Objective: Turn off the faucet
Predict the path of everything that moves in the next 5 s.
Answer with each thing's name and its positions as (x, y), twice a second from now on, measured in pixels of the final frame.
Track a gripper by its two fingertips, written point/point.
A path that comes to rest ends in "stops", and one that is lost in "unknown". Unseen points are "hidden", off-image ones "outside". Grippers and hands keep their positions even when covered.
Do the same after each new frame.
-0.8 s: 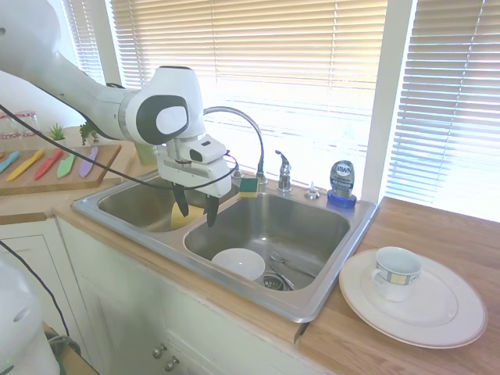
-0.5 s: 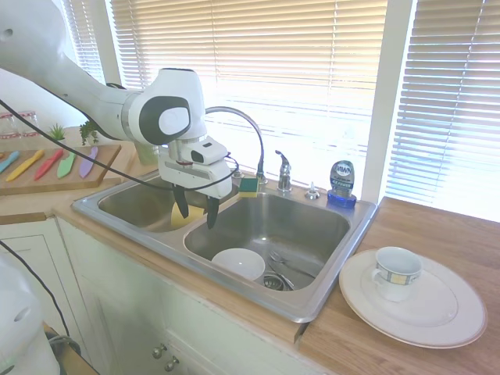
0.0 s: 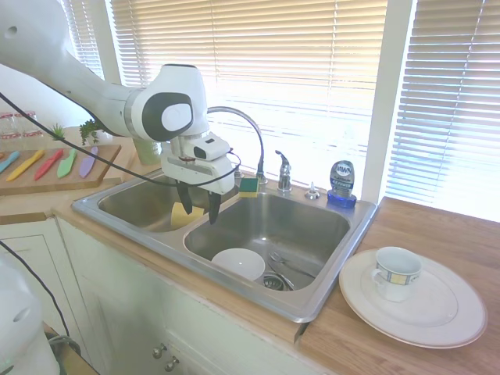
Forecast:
gripper: (213, 219)/(190, 209) (211, 218)/(196, 212) (208, 214)/(202, 212) (212, 207)/(211, 207) (230, 184)/(230, 184) (256, 161)/(256, 161) (273, 140)/(273, 140) (281, 147)/(281, 147) (281, 149)/(281, 149) (277, 159)/(277, 159) (275, 161)/(275, 161)

